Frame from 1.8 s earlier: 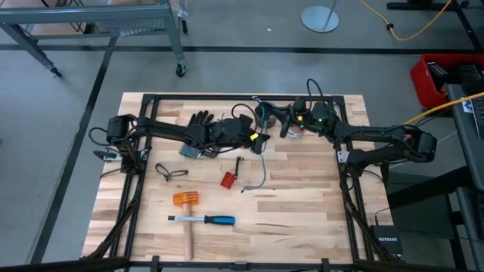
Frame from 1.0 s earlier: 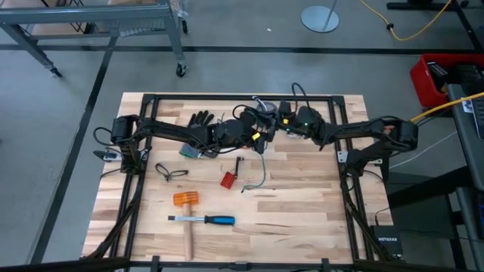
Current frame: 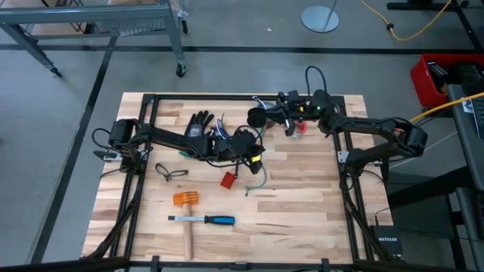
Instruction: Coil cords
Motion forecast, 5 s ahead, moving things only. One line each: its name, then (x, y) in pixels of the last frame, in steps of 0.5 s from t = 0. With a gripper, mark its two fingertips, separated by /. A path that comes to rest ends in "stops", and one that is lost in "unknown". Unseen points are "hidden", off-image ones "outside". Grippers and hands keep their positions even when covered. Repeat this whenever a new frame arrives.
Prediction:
green wire: (259, 154) (258, 157) (256, 160) (254, 164) (254, 164) (256, 161) (258, 157) (257, 156) (259, 154) (265, 147) (264, 144)
black spool: (256, 118) (259, 117) (266, 119) (274, 133) (274, 139) (269, 131) (262, 125) (253, 123) (250, 122) stops
robot's left gripper: (264, 149)/(265, 150) (264, 152)/(265, 154) (262, 154)/(262, 155) (260, 150)/(260, 150) (255, 145)/(255, 145) (261, 137)/(262, 137) (268, 138)/(268, 138) (265, 137)/(265, 137) (264, 142)/(264, 143) (263, 144)/(265, 146) (262, 150)/(263, 151)
robot's right gripper: (261, 112)/(261, 112) (263, 112)/(263, 112) (270, 109)/(270, 109) (278, 131)/(278, 131) (277, 134)/(277, 134) (272, 130)/(272, 130) (263, 120)/(263, 120) (256, 118)/(256, 118) stops

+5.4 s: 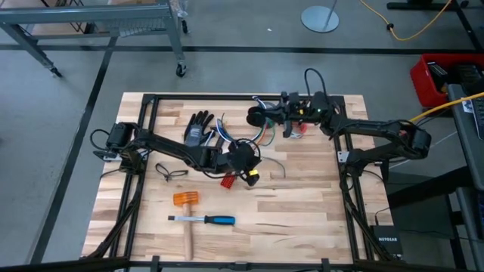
green wire: (265, 146) (268, 146) (271, 147) (272, 148) (267, 150) (262, 155) (259, 155) (259, 154) (259, 152) (258, 147) (257, 137)
black spool: (256, 116) (258, 119) (260, 121) (262, 123) (264, 129) (267, 143) (269, 147) (269, 145) (269, 141) (273, 134) (274, 133)
robot's left gripper: (260, 158)/(261, 160) (259, 155)/(261, 159) (267, 148)/(269, 153) (267, 152)/(268, 153) (258, 155)/(258, 155) (243, 158)/(243, 158) (240, 147)/(240, 147) (249, 143)/(249, 143) (250, 147)/(250, 147) (242, 145)/(242, 145) (242, 132)/(242, 132)
robot's right gripper: (261, 112)/(261, 112) (265, 115)/(265, 115) (265, 117)/(265, 117) (265, 116)/(265, 116) (266, 122)/(266, 122) (268, 139)/(268, 139) (271, 143)/(271, 143) (270, 140)/(270, 140) (268, 134)/(268, 134) (274, 131)/(274, 131) (278, 129)/(278, 129)

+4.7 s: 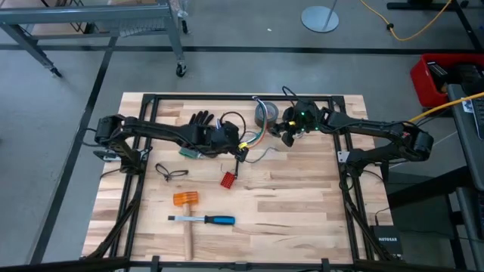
green wire: (257, 144) (258, 133) (260, 126) (259, 127) (258, 127) (255, 125) (255, 126) (257, 127) (260, 126) (258, 128) (258, 133)
black spool: (275, 131) (273, 135) (272, 134) (260, 127) (252, 119) (252, 109) (253, 106) (252, 106) (248, 109) (246, 113) (246, 113)
robot's left gripper: (241, 143)/(241, 143) (246, 120)/(246, 120) (256, 111)/(256, 111) (261, 118)/(261, 118) (257, 130)/(257, 130) (259, 139)/(259, 139) (257, 148)/(257, 148) (263, 147)/(263, 147) (268, 145)/(268, 145) (266, 151)/(266, 151) (269, 154)/(269, 154)
robot's right gripper: (278, 127)/(278, 127) (277, 131)/(277, 131) (276, 130)/(276, 130) (262, 123)/(262, 123) (256, 114)/(256, 114) (257, 105)/(257, 105) (258, 101)/(258, 101) (258, 100)/(258, 100) (253, 106)/(253, 106) stops

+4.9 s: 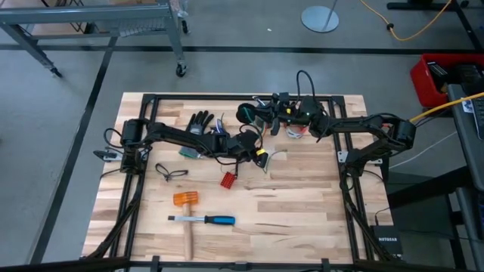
green wire: (258, 134) (256, 128) (256, 130) (255, 131) (255, 132) (254, 132) (251, 130) (249, 129) (250, 129) (254, 125) (253, 132)
black spool: (246, 113) (245, 114) (244, 120) (244, 123) (244, 124) (244, 125) (244, 125) (245, 126) (246, 125) (244, 116) (250, 123)
robot's left gripper: (267, 155)/(267, 155) (271, 152)/(271, 152) (270, 150)/(270, 150) (269, 151)/(269, 151) (268, 151)/(268, 151) (268, 155)/(268, 155) (267, 153)/(267, 153) (257, 147)/(257, 147) (254, 139)/(254, 139) (255, 152)/(255, 152) (233, 152)/(233, 152)
robot's right gripper: (251, 108)/(251, 108) (250, 110)/(250, 110) (249, 119)/(249, 119) (250, 124)/(250, 124) (250, 126)/(250, 126) (249, 122)/(249, 122) (250, 119)/(250, 119) (250, 124)/(250, 124) (250, 123)/(250, 123) (249, 112)/(249, 112) (253, 115)/(253, 115)

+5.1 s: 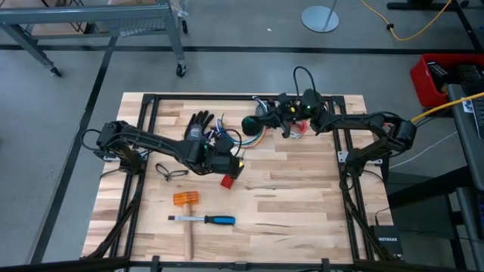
green wire: (253, 134) (252, 150) (249, 148) (249, 142) (248, 137) (247, 132) (247, 128) (248, 127) stops
black spool: (252, 125) (259, 149) (255, 143) (250, 135) (247, 128) (244, 123) (243, 120) (244, 118) stops
robot's left gripper: (231, 151)/(231, 151) (225, 142)/(225, 142) (233, 137)/(233, 137) (244, 134)/(244, 134) (254, 142)/(254, 142) (252, 141)/(252, 141) (251, 144)/(252, 145) (251, 145)/(252, 146) (251, 150)/(252, 152) (251, 154)/(251, 155) (242, 160)/(242, 160)
robot's right gripper: (254, 121)/(254, 121) (261, 144)/(261, 144) (259, 137)/(259, 137) (256, 130)/(256, 130) (250, 122)/(250, 122) (250, 116)/(250, 116) (248, 116)/(248, 116) (249, 114)/(249, 114) stops

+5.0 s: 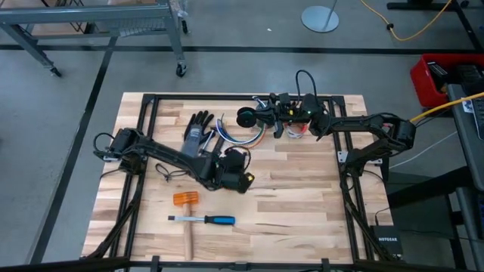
green wire: (251, 125) (251, 123) (253, 122) (261, 128) (259, 128) (264, 138) (264, 140) (261, 140) (259, 136) stops
black spool: (247, 117) (247, 119) (248, 117) (253, 118) (254, 120) (257, 128) (259, 133) (259, 132) (256, 126) (256, 124) (256, 122)
robot's left gripper: (242, 160)/(242, 160) (233, 157)/(234, 158) (242, 152)/(248, 155) (248, 146)/(253, 149) (250, 149)/(252, 151) (239, 150)/(239, 150) (244, 138)/(244, 138) (252, 141)/(252, 141) (257, 153)/(258, 153) (256, 154)/(258, 158) (253, 146)/(255, 150)
robot's right gripper: (251, 113)/(251, 113) (251, 114)/(251, 114) (252, 112)/(252, 112) (257, 112)/(257, 112) (258, 114)/(258, 114) (260, 122)/(260, 122) (260, 122)/(260, 122) (261, 126)/(261, 126) (258, 120)/(258, 120) stops

